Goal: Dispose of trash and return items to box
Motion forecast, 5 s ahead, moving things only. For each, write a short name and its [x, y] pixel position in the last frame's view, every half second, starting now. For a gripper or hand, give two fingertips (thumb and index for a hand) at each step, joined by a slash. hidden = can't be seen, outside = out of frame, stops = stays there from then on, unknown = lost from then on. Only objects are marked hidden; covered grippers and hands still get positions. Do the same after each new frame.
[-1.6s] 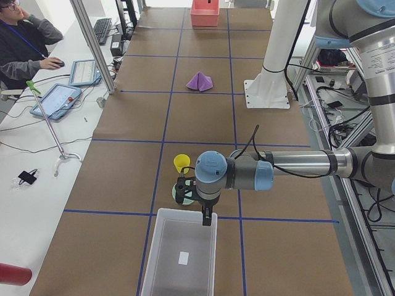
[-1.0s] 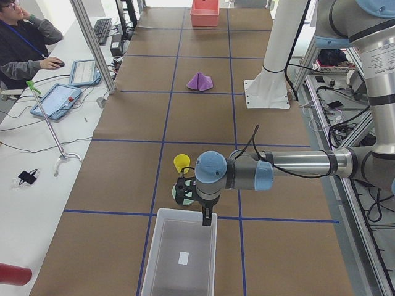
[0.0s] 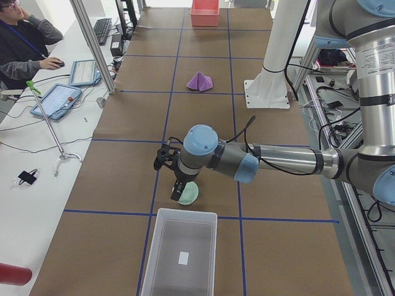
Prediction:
yellow cup: hidden hidden hidden [182, 163] [182, 163] [182, 163] [182, 163] [180, 173] [179, 185] [185, 217] hidden
robot's left gripper: [175, 196]/[183, 176] [165, 172]/[174, 154] [172, 170]/[176, 154] [170, 175]/[175, 161] [171, 172]/[175, 161] [175, 171]/[178, 162] [179, 167]/[179, 167] [180, 162]/[180, 162] [172, 187]/[172, 187] [178, 226]/[178, 225] [184, 251]/[185, 251]
robot's right gripper: [198, 3]/outside [193, 7]/[192, 3] [191, 16]/[190, 11] stops

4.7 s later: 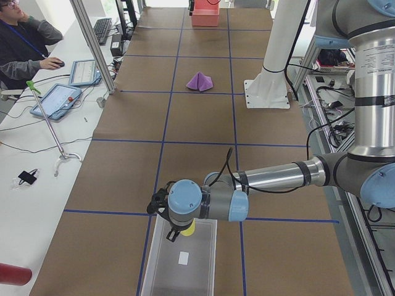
yellow cup: [187, 226] hidden hidden hidden hidden [179, 228] stops
robot's left gripper: [181, 236]/[181, 236] [184, 255]/[185, 255] [175, 249]/[175, 248] [174, 235]/[174, 235] [176, 233]/[176, 232] [169, 233]/[176, 214] [160, 211]/[169, 190] [154, 193]/[165, 176] [164, 186]/[176, 172] [165, 192]/[179, 181] [171, 198]/[187, 189]

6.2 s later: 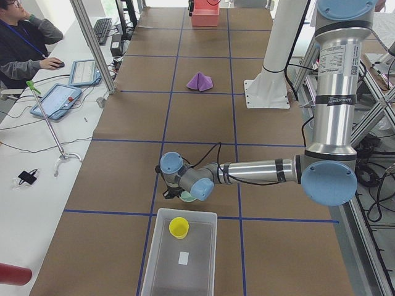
light green bowl: [188, 190] [184, 187] [176, 184] [172, 214] [167, 245] [171, 254] [176, 261] [179, 265] hidden hidden [178, 277]
hand on the right: [23, 15]/[21, 10] [26, 14]/[24, 9] [32, 12]/[29, 7] [34, 11]/[31, 6] [36, 11]/[33, 6] [37, 10]/[33, 5] stops
robot's left gripper: [178, 197]/[179, 197] [171, 193]/[172, 192] [166, 191]/[166, 190] [160, 224]/[160, 224] [164, 268]/[164, 268] [182, 282]/[182, 281] [183, 287]/[183, 286] [178, 287]/[178, 286] [170, 291]/[173, 276] [150, 275]/[158, 247] [159, 245]/[164, 219]

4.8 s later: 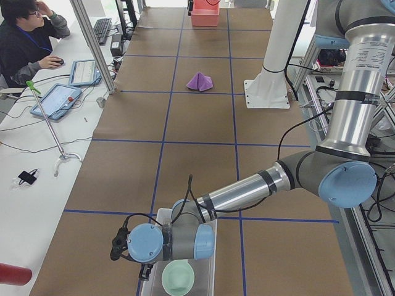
purple cloth: [200, 82] [200, 82] [200, 82] [200, 82] [200, 82] [200, 82] [200, 82] [200, 82] [198, 77] [195, 68] [196, 45]
hand on the right: [38, 9]/[35, 2] [39, 9]/[35, 2] [39, 9]/[35, 2] [39, 10]/[35, 3] [38, 11]/[35, 4] [39, 11]/[36, 4] [39, 11]/[35, 4] [38, 10]/[34, 3] [39, 12]/[35, 6] [41, 15]/[38, 12] [40, 16]/[37, 13]
robot's left gripper: [151, 258]/[158, 231] [173, 224]/[176, 201] [192, 212]/[194, 190] [194, 210]/[195, 189] [195, 212]/[197, 190] [197, 214]/[199, 192] [198, 214]/[199, 192] [198, 216]/[199, 194] [199, 217]/[200, 195] [200, 218]/[200, 195] [202, 219]/[202, 196]
robot's right gripper: [190, 18]/[189, 13] [190, 18]/[189, 12] [190, 22]/[190, 17] [191, 44]/[193, 38] [201, 62]/[204, 55] [202, 74]/[206, 67] [201, 78]/[204, 70] [200, 78]/[202, 73] [200, 75]/[200, 75] [196, 62]/[197, 62] [190, 36]/[190, 36]

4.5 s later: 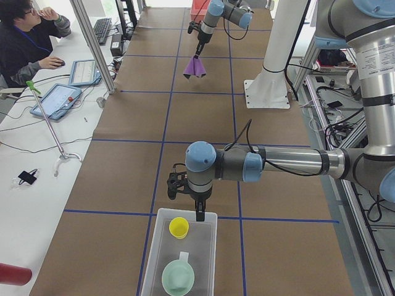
purple cloth: [195, 68] [196, 44] [197, 20] [199, 5] [202, 2] [204, 5] [206, 8] stops
robot's right gripper: [196, 61]/[196, 61] [190, 35]/[190, 35] [193, 12]/[193, 11] outside outside outside outside outside [195, 6]/[195, 1] [202, 9]/[202, 3] [204, 9]/[202, 2]

